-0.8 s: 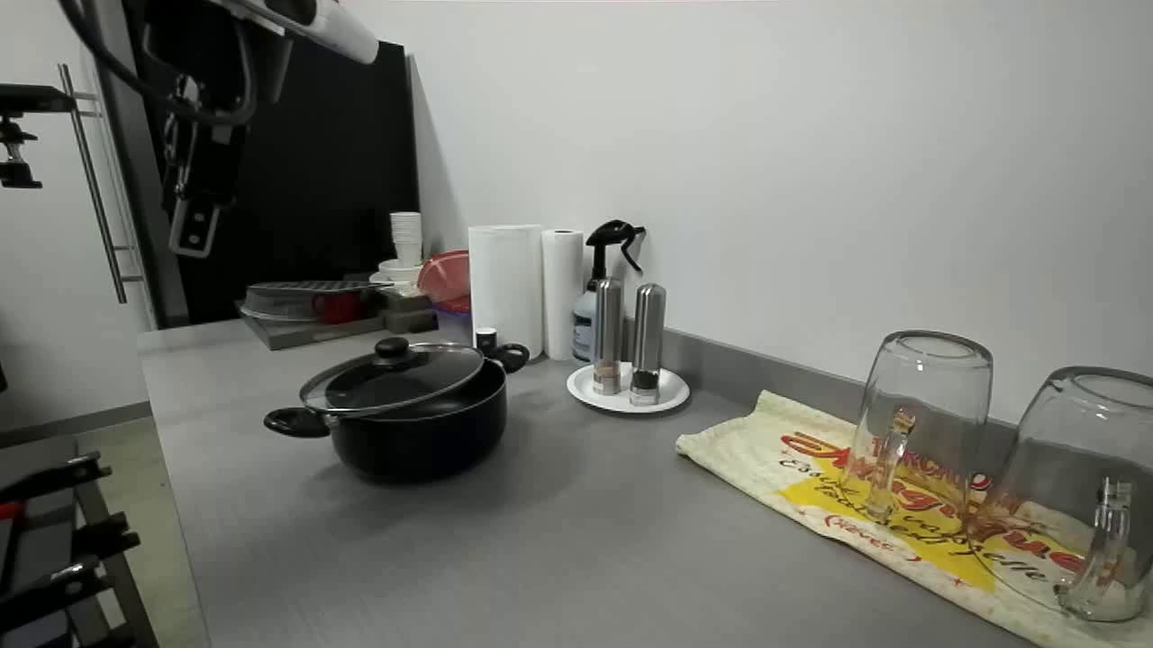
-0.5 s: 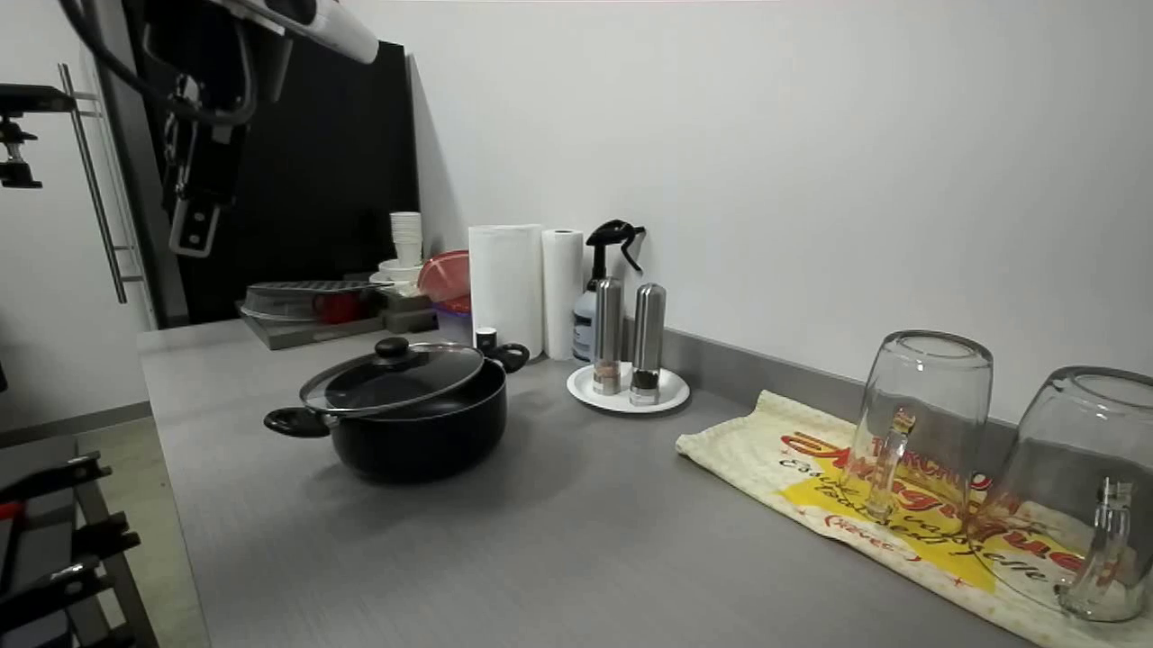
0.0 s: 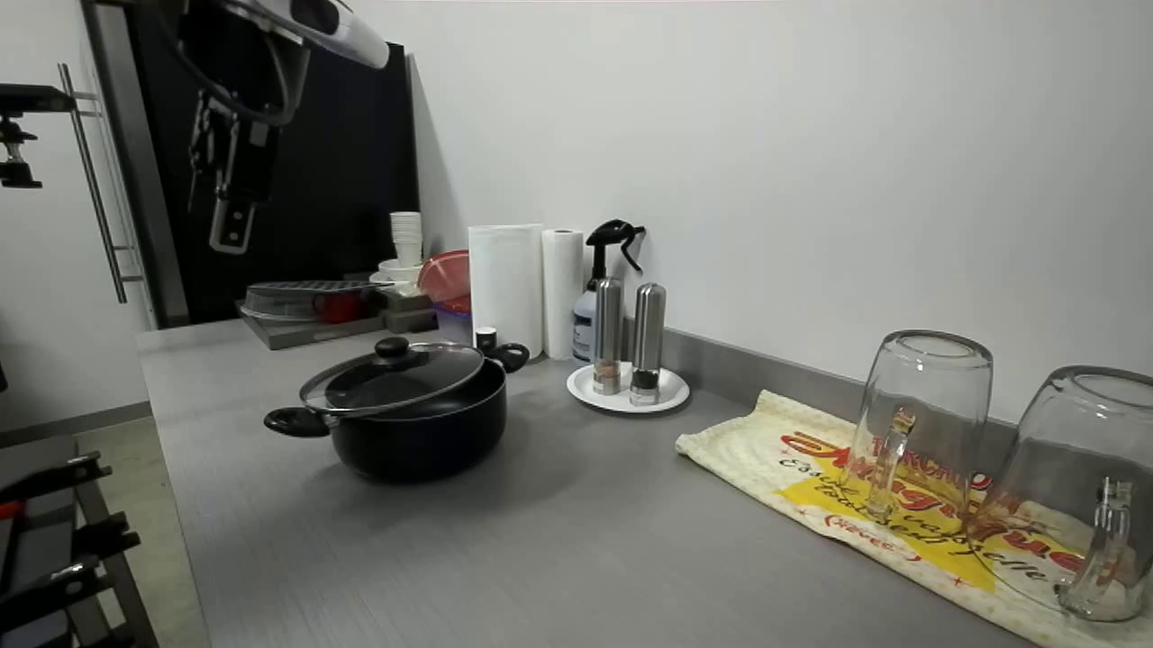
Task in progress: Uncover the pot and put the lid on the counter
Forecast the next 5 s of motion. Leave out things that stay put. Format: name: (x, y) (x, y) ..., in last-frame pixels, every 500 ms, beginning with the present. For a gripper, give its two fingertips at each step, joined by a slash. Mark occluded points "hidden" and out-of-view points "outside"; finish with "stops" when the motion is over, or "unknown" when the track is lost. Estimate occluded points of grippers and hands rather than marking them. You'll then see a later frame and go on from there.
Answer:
gripper: (225, 249)/(205, 221) (351, 256)/(321, 242) (393, 273)/(361, 266) (375, 302)/(339, 304) (372, 291)/(335, 296) (408, 287)/(372, 293) (419, 324)/(386, 328) (409, 338)/(378, 339) (409, 347)/(379, 348) (410, 352)/(393, 352) (410, 351)/(394, 351)

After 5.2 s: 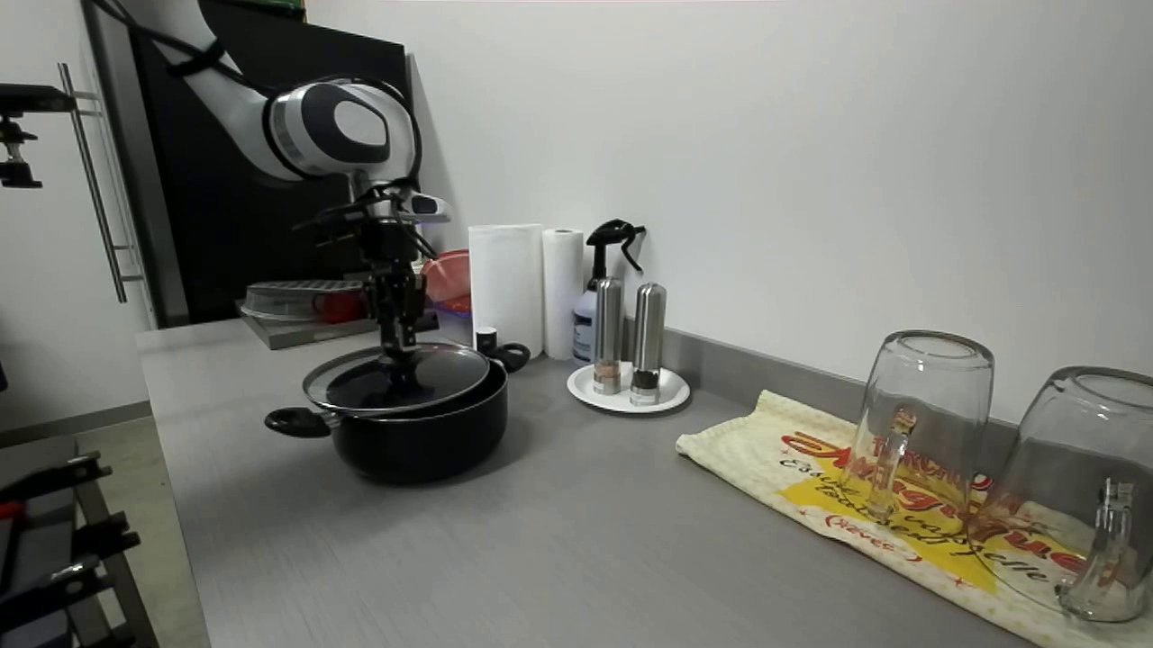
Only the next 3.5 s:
glass pot lid with black knob: (396, 376) (373, 357) (339, 341) (316, 338) (305, 343) (302, 354) (305, 369) (308, 384)
gripper: (409, 350)/(392, 350) (393, 328)/(374, 328) (354, 314)/(333, 315) (318, 308)/(295, 310) (313, 312)/(291, 314) (321, 345)/(300, 347) (319, 362)/(299, 365) (325, 360)/(304, 364)

